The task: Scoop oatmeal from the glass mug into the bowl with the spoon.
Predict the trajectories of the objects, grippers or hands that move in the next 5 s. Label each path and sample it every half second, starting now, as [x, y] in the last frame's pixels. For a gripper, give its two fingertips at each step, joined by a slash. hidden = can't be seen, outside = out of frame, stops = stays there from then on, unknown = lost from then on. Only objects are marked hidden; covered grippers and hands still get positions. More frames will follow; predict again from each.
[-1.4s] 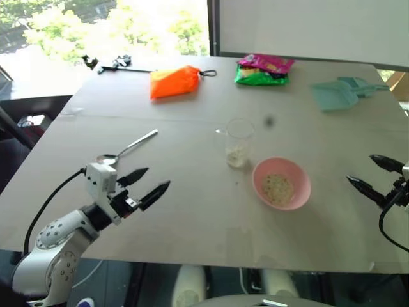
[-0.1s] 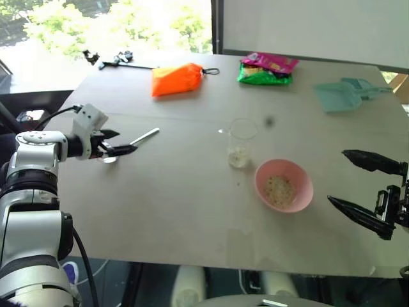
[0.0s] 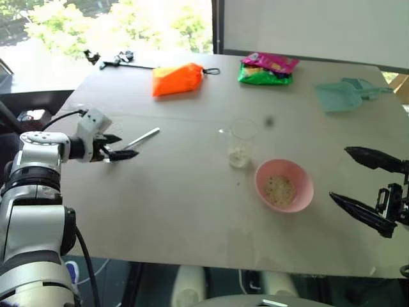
metal spoon: [127, 147] [158, 111] [188, 75] [217, 51] [219, 56] [224, 62] [226, 59] [228, 63] [230, 69] [231, 73] [236, 73]
left gripper: [122, 139]/[139, 153] [154, 107]/[165, 118] [185, 76]/[192, 83] [214, 55]/[217, 59] [217, 60]/[220, 65] [223, 67]/[226, 73] [226, 64]/[229, 70] [226, 67]/[229, 72] [228, 72]/[231, 77] [228, 75]/[231, 81] [215, 66]/[226, 90]
right gripper: [329, 193]/[344, 148] [299, 140]/[310, 112] [269, 88]/[276, 75] [242, 46]/[247, 45] [233, 43]/[240, 42] [220, 35]/[231, 36] [220, 35]/[232, 36] [231, 41]/[241, 41] [228, 47]/[238, 47] [232, 50]/[239, 51] [236, 51]/[242, 51]

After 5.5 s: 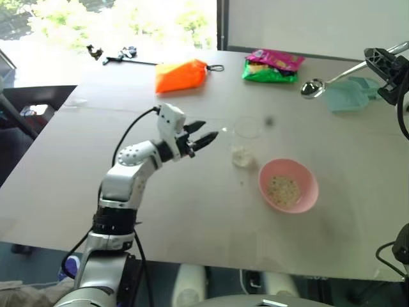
metal spoon: [353, 70] [357, 79] [325, 70] [285, 78] [263, 92] [249, 103] [251, 99] [269, 93] [295, 94] [304, 97] [324, 103]
glass mug: [238, 143] [238, 143] [238, 134] [239, 118] [239, 114] [238, 115] [237, 114] [241, 117] [247, 125] [252, 127] [259, 131]
left gripper: [206, 122]/[219, 132] [220, 126]/[224, 131] [221, 118]/[224, 121] [222, 101]/[224, 105] [223, 96]/[225, 99] [223, 95]/[225, 98] [222, 93]/[224, 97] [226, 97]/[228, 100] [232, 105]/[234, 109] [236, 108]/[238, 111] [243, 111]/[245, 114]
right gripper: [364, 51]/[369, 50] [373, 59]/[377, 58] [336, 46]/[341, 46] [288, 56]/[293, 54] [262, 74]/[267, 72] [246, 87]/[251, 85] [249, 81]/[254, 79] [276, 72]/[281, 70] [305, 77]/[310, 74] [318, 80]/[322, 78] [338, 87]/[343, 86]

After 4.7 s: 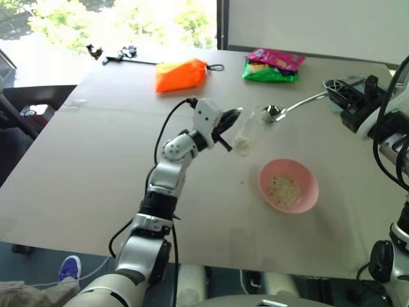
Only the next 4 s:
metal spoon: [311, 98] [333, 106] [352, 118] [356, 147] [337, 159] [336, 119] [299, 107] [248, 129] [209, 127]
glass mug: [254, 129] [262, 133] [268, 137] [269, 137] [264, 134] [259, 133] [256, 130] [241, 130] [206, 134]
left gripper: [238, 109]/[240, 112] [247, 112]/[249, 115] [254, 116]/[256, 119] [256, 116]/[258, 119] [251, 112]/[253, 115] [247, 112]/[249, 115] [243, 109]/[245, 112] [223, 112]/[225, 115] [188, 120]/[190, 123]
right gripper: [324, 83]/[328, 81] [347, 90]/[352, 89] [368, 102]/[373, 101] [369, 131]/[373, 129] [337, 141]/[342, 138] [341, 100]/[346, 98] [304, 88]/[313, 83] [270, 128]/[295, 110] [328, 196]/[348, 162]

